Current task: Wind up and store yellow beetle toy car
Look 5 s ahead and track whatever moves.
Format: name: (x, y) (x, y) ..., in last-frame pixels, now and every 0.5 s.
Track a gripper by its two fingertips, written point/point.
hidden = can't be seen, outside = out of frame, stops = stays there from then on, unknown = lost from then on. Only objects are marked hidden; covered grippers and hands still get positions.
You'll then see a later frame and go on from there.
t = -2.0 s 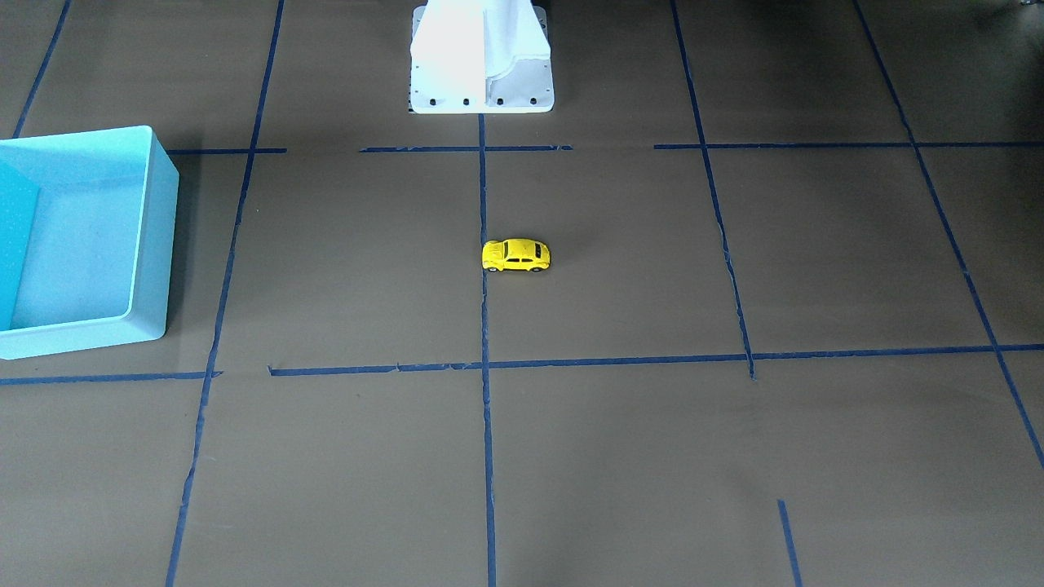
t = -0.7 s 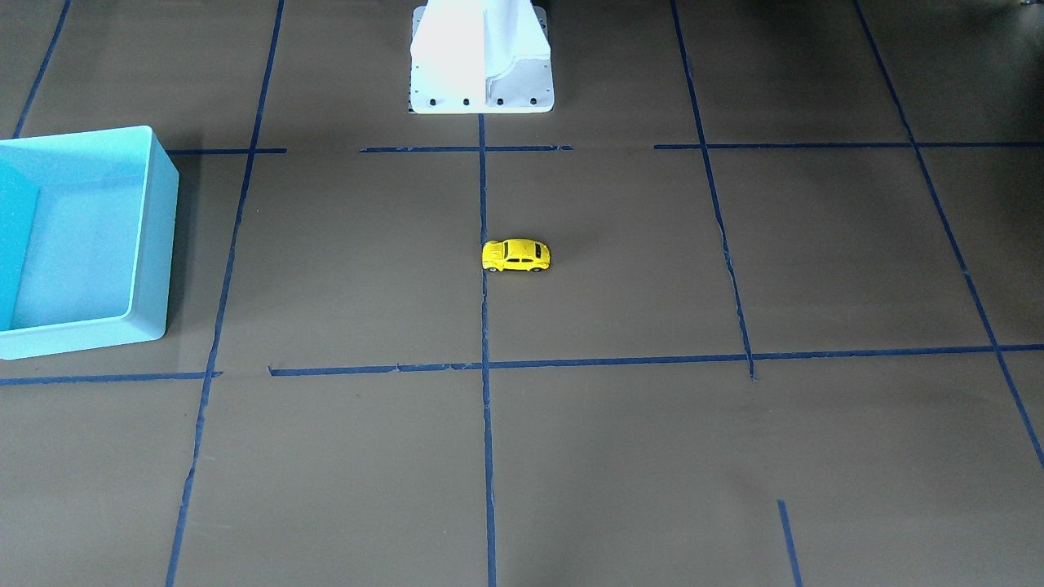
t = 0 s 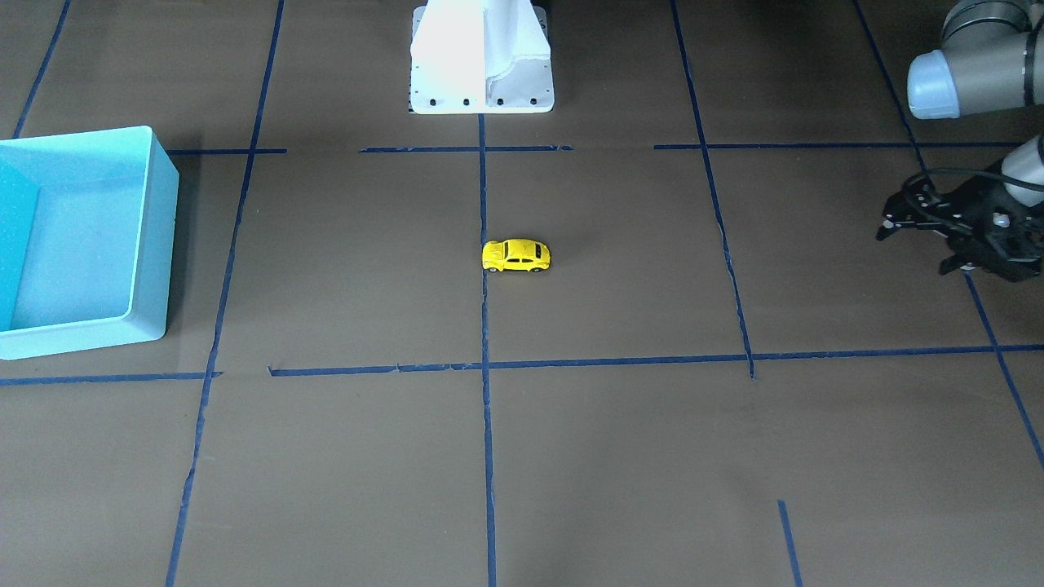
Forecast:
robot's left gripper: (942, 268)/(884, 237) (783, 274)/(737, 229) (640, 256)/(610, 205) (515, 249)/(494, 195) (449, 246)/(437, 191) (461, 265)/(461, 215) (492, 273)/(492, 226) (490, 267)/(490, 219) (497, 272)/(499, 225) (501, 273)/(504, 228) (499, 278)/(502, 239)

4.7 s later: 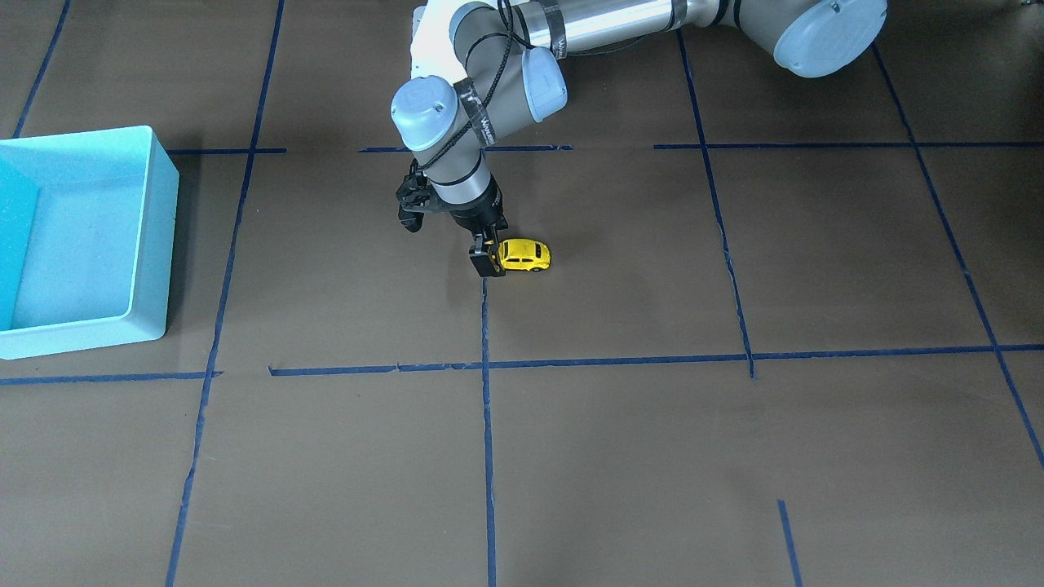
yellow beetle toy car: (516, 256) (516, 260) (512, 264) (498, 269) (483, 274) (481, 277) (484, 279) (483, 280) (482, 280) (483, 282) (492, 282)
robot's left gripper: (500, 275)/(503, 230) (500, 276)/(502, 251) (497, 283)/(499, 257) (473, 283)/(474, 256) (459, 289)/(461, 262) (467, 293)/(468, 266) (467, 294)/(468, 268) (462, 294)/(464, 267) (463, 295)/(465, 269) (467, 297)/(468, 271) (472, 299)/(473, 272)

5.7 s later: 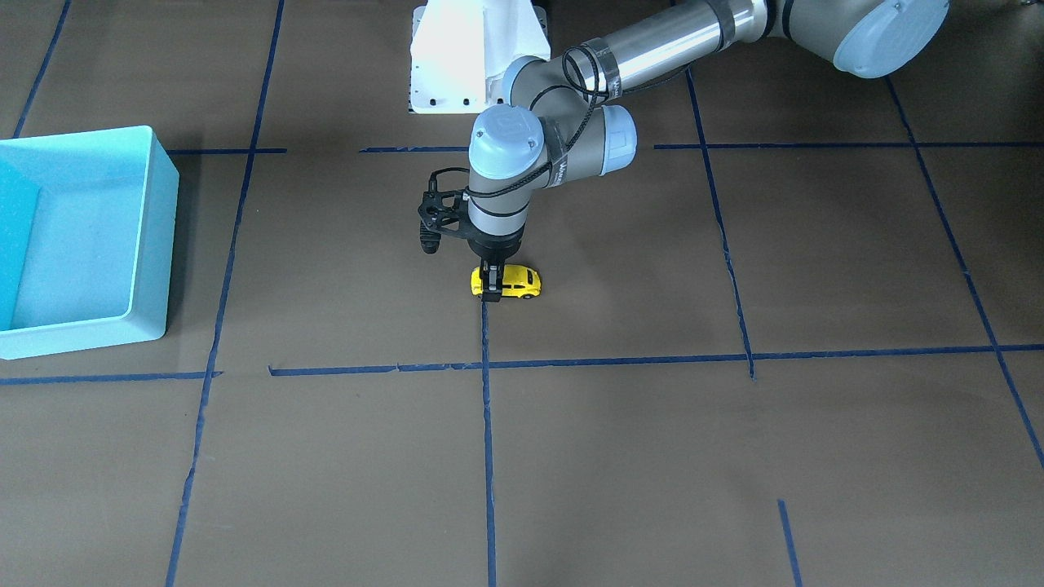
yellow beetle toy car: (506, 282) (520, 279) (534, 276) (545, 273) (548, 271) (462, 270) (331, 269) (242, 267) (212, 266) stops
robot's left gripper: (488, 299)/(489, 273) (499, 299)/(499, 273) (513, 298)/(512, 272) (531, 291)/(531, 265) (535, 290)/(534, 263) (533, 296)/(532, 251) (533, 297)/(532, 250) (533, 299)/(533, 251) (550, 309)/(546, 261) (602, 325)/(588, 274) (666, 309)/(642, 256)

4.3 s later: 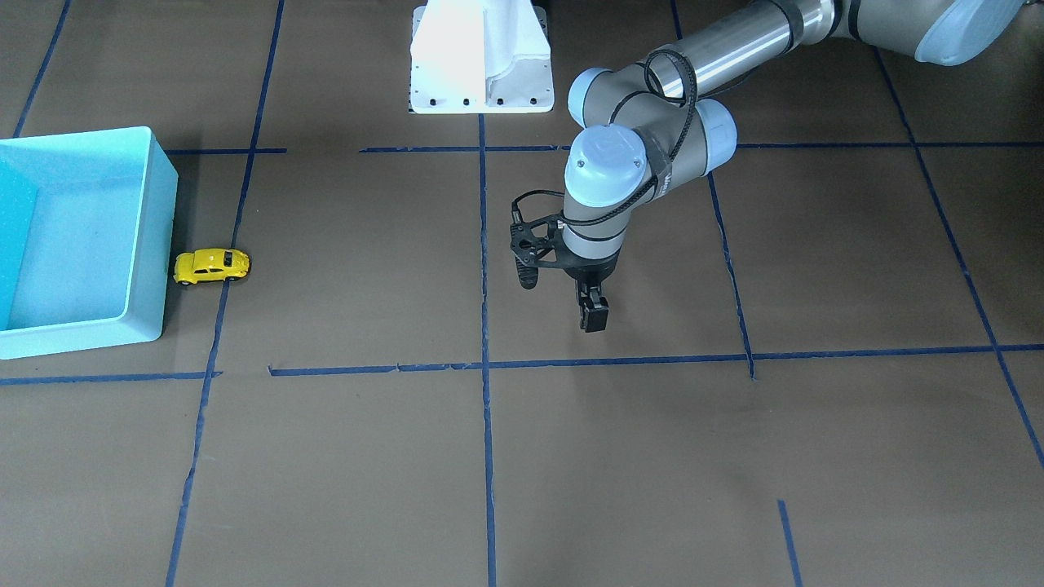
robot's left gripper: (585, 325)/(574, 274) (642, 315)/(621, 262) (733, 295)/(700, 243) (881, 265)/(831, 221) (1019, 248)/(951, 215) outside/(1040, 213) outside outside stops
robot's right gripper: outside outside outside outside (104, 203)/(29, 243) (178, 180)/(119, 224) (197, 201)/(167, 251) (213, 240)/(195, 289) (214, 240)/(199, 288) (219, 238)/(207, 286) (220, 252)/(211, 286)

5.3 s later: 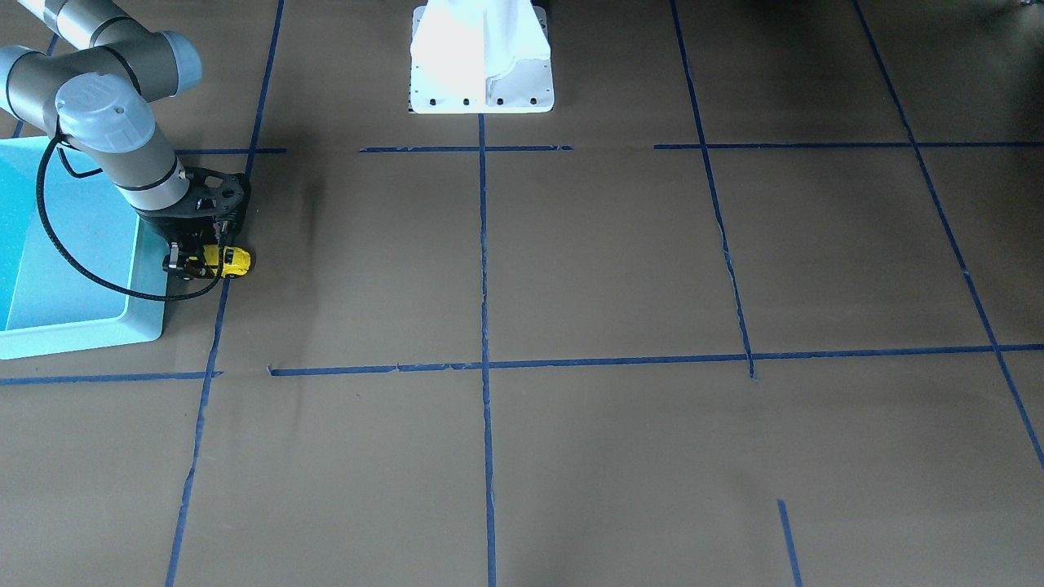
yellow beetle toy car: (215, 261) (199, 220) (142, 229) (85, 237) (55, 245) (69, 248) (82, 251) (91, 253) stops
robot's right gripper: (219, 258)/(213, 281) (202, 216)/(193, 240) (95, 184)/(86, 209) (44, 222)/(35, 247) (57, 244)/(48, 269) (83, 247)/(76, 271) (92, 248)/(85, 274) (96, 229)/(84, 279) (63, 222)/(40, 275) outside outside

